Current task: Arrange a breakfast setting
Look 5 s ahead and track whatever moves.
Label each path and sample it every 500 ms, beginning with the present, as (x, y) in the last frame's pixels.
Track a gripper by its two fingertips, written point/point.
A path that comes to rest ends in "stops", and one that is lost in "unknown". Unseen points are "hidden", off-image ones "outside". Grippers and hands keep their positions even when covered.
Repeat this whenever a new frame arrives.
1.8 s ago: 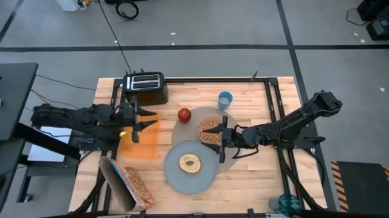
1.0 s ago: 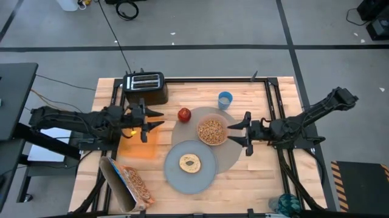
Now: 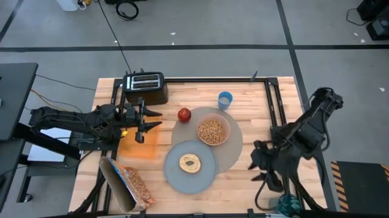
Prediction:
robot's right gripper: (250, 179)/(247, 169) (285, 208)/(286, 197) outside outside/(314, 217) outside/(311, 215) outside/(301, 213) outside/(303, 213) outside/(302, 215) outside/(301, 217) outside/(300, 211) outside/(299, 212)

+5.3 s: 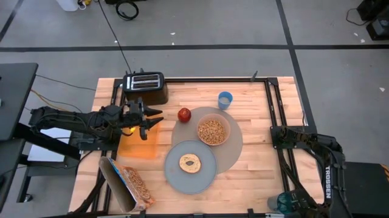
robot's left gripper: (163, 112)/(164, 118) (163, 112)/(164, 118) (163, 113)/(164, 119) (164, 116)/(164, 123) (164, 123)/(164, 129) (164, 126)/(163, 133) (164, 126)/(163, 133) (164, 126)/(163, 133) stops
robot's right gripper: outside/(298, 210) outside/(299, 210) outside/(304, 203) outside/(303, 205) outside/(305, 207) outside/(307, 207) outside/(305, 205) (303, 215)/(304, 204) outside/(306, 206) (304, 217)/(304, 201) (305, 215)/(304, 200)

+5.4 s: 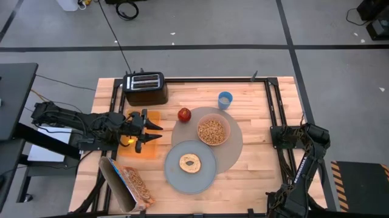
teal translucent tumbler: hidden hidden hidden hidden hidden hidden (279, 208) (275, 209) (271, 209) stops
robot's right gripper: (306, 211)/(305, 201) (306, 208)/(306, 202) (299, 208)/(299, 202) (299, 207)/(299, 203) (300, 206)/(300, 205) (297, 206)/(297, 205) (294, 207)/(294, 207) (291, 208)/(291, 208) (287, 209)/(287, 209) (288, 207)/(289, 206) (305, 206)/(305, 205)

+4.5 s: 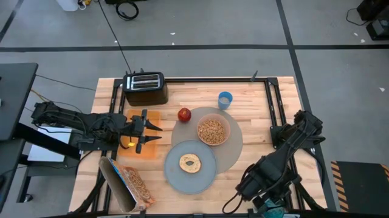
metal spoon: hidden (291, 215) (270, 188) (250, 161) (239, 148) (239, 144) (237, 142) (233, 142) stops
robot's left gripper: (163, 130)/(162, 137) (163, 130)/(162, 137) (163, 136)/(161, 143) (177, 147)/(174, 154) (179, 148)/(176, 155) (181, 141)/(179, 148) (181, 141)/(179, 147) (181, 141)/(179, 147) (180, 140)/(178, 147) (171, 140)/(169, 146) (178, 132)/(178, 133)
robot's right gripper: (288, 207)/(289, 206) (305, 206)/(305, 205) (307, 185)/(307, 185) (257, 158)/(257, 158) (240, 140)/(240, 140) (238, 134)/(238, 134) (237, 131)/(236, 131) (233, 130)/(231, 129) (238, 137)/(237, 132) (225, 149)/(227, 146) (204, 160)/(204, 160)

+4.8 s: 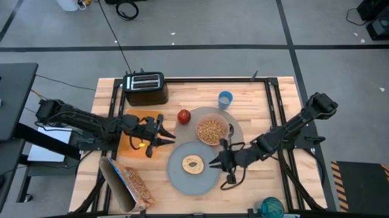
robot's left gripper: (176, 138)/(174, 143) (170, 123)/(170, 123) (164, 125)/(164, 126) (157, 124)/(157, 124) (154, 124)/(154, 125) stops
robot's right gripper: (211, 165)/(210, 162) (212, 144)/(212, 144) (236, 131)/(236, 131) (245, 126)/(245, 126) (244, 131)/(244, 131) (242, 127)/(242, 126) stops

